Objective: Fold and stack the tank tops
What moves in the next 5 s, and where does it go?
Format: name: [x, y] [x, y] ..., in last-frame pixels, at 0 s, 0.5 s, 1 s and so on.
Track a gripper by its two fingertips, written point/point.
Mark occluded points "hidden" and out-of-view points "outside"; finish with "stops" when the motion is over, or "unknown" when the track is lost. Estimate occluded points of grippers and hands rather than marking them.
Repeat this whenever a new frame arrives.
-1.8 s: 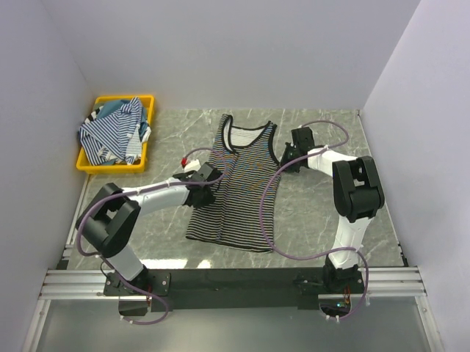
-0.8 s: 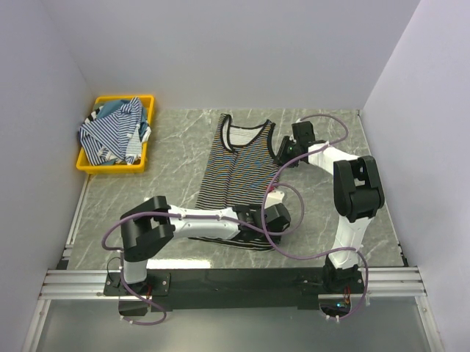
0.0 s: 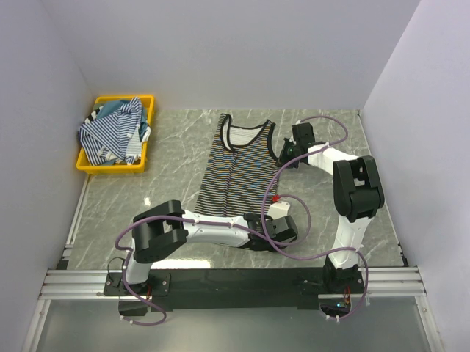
robot's left gripper: [274, 244]/[275, 244] [267, 242]/[267, 242] [273, 242]/[273, 242] [272, 243]/[272, 243] [261, 235]/[261, 235] [244, 232]/[244, 232] [233, 235]/[233, 235] [229, 235]/[229, 235] [226, 235]/[226, 235] [223, 236]/[226, 235] [212, 225]/[222, 222]
robot's right gripper: [277, 165]/[277, 165] [278, 164]/[278, 164] [279, 164]/[281, 165] [282, 164]/[282, 164] [276, 155]/[276, 155] [261, 150]/[261, 150] [247, 150]/[247, 150] [243, 152]/[243, 152] [241, 154]/[241, 154] [237, 152]/[242, 153] [239, 149]/[249, 150]

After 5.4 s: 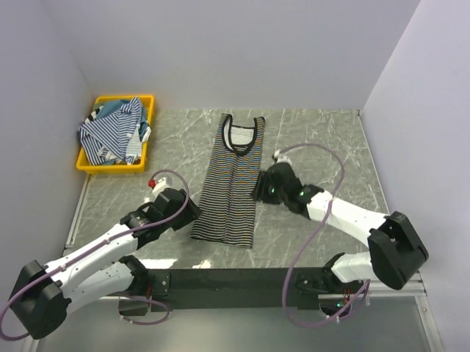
black and white striped tank top: [231, 184] [231, 184] [231, 184] [231, 184] [231, 188] [231, 194] [231, 194] [232, 182] [233, 168] [233, 164] [233, 162]
robot's left gripper: [189, 219]/[201, 211] [189, 233]/[201, 226] [192, 232]/[202, 226] [187, 234]/[197, 228] [192, 232]/[198, 228] [200, 238]/[200, 238] [199, 257]/[199, 257] [203, 213]/[203, 213] [208, 181]/[208, 180] [212, 163]/[212, 163] [205, 158]/[215, 152]
robot's right gripper: [251, 195]/[261, 196] [243, 227]/[255, 228] [242, 237]/[254, 238] [240, 239]/[251, 241] [242, 241]/[249, 243] [253, 246]/[253, 246] [257, 260]/[257, 260] [257, 219]/[257, 219] [256, 186]/[256, 186] [257, 165]/[257, 165] [248, 158]/[261, 161]

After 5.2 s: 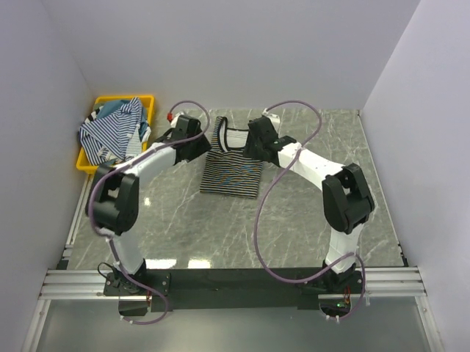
black and white striped tank top: [234, 161] [234, 161] [234, 161] [234, 161] [234, 161] [233, 164] [234, 198] [234, 208] [233, 208] [219, 209] [215, 212]
robot's left gripper: [199, 155]/[211, 148] [198, 195]/[211, 188] [193, 196]/[206, 187] [196, 193]/[206, 186] [200, 189]/[207, 184] [207, 191]/[207, 191] [204, 225]/[204, 225] [201, 225]/[201, 225] [193, 216]/[193, 216] [173, 201]/[173, 201] [162, 184]/[169, 176]
robot's right gripper: [248, 152]/[261, 155] [249, 186]/[262, 188] [250, 197]/[263, 200] [249, 197]/[261, 201] [249, 195]/[257, 198] [255, 196]/[255, 196] [249, 242]/[249, 242] [240, 244]/[240, 244] [239, 248]/[239, 248] [184, 248]/[187, 247] [186, 224]/[194, 222]

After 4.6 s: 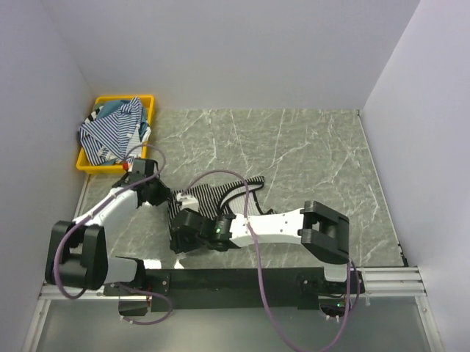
robot's left gripper: [168, 198]/[171, 195] [161, 183]/[168, 176] [175, 217]/[179, 212] [174, 225]/[182, 217] [161, 189]/[168, 181] [162, 193]/[167, 187] [157, 193]/[163, 186] [161, 198]/[169, 189] [164, 204]/[172, 194] [170, 202]/[176, 196] [171, 196]/[171, 196]
robot's right gripper: [172, 246]/[180, 244] [193, 211]/[200, 210] [206, 206]/[214, 205] [211, 207]/[219, 207] [206, 202]/[217, 200] [168, 239]/[178, 233] [168, 246]/[178, 239] [180, 244]/[181, 243] [181, 239]/[182, 239] stops

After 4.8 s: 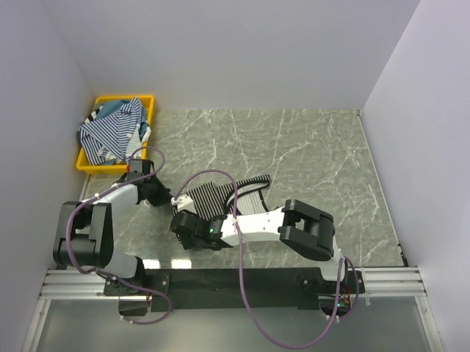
black and white striped tank top: [221, 210] [215, 212] [206, 221] [220, 222] [238, 226] [247, 228] [252, 225] [253, 223] [253, 223] [254, 225] [255, 228]
robot's left gripper: [173, 198]/[173, 198] [167, 192]/[167, 192] [165, 180]/[165, 180] [197, 175]/[197, 175] [233, 177]/[233, 177] [263, 188]/[263, 188] [274, 190]/[279, 189] [264, 182]/[275, 180] [224, 178]/[235, 174] [224, 191]/[235, 187] [223, 199]/[233, 196]
robot's right gripper: [183, 239]/[184, 239] [171, 237]/[171, 236] [158, 231]/[159, 231] [184, 227]/[184, 227] [224, 229]/[224, 229] [250, 238]/[250, 238] [257, 251]/[265, 254] [271, 236]/[287, 241] [269, 220]/[283, 224] [276, 240]/[276, 240] [275, 236]/[283, 239]

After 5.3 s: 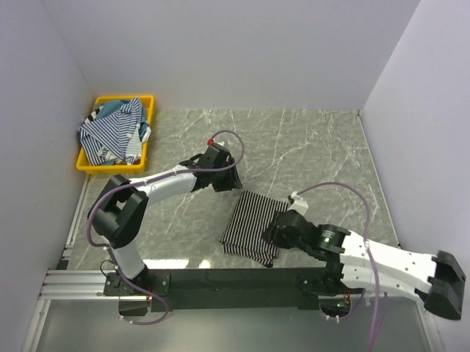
black and white striped tank top: [255, 228] [256, 230] [256, 227] [256, 227] [255, 222] [269, 197] [293, 166] [319, 150] [328, 148] stops
robot's left gripper: [232, 189]/[242, 187] [240, 202]/[249, 200] [232, 195]/[242, 192] [224, 164]/[236, 160] [201, 175]/[212, 170] [197, 176]/[209, 172] [197, 173]/[209, 170] stops
robot's right gripper: [262, 236]/[270, 237] [262, 252]/[269, 254] [272, 242]/[281, 246] [255, 225]/[269, 228] [247, 223]/[263, 225] [262, 193]/[277, 196] [284, 164]/[297, 166] [314, 150]/[330, 152] [322, 138]/[340, 142] [291, 139]/[303, 145] [299, 155]/[306, 159]

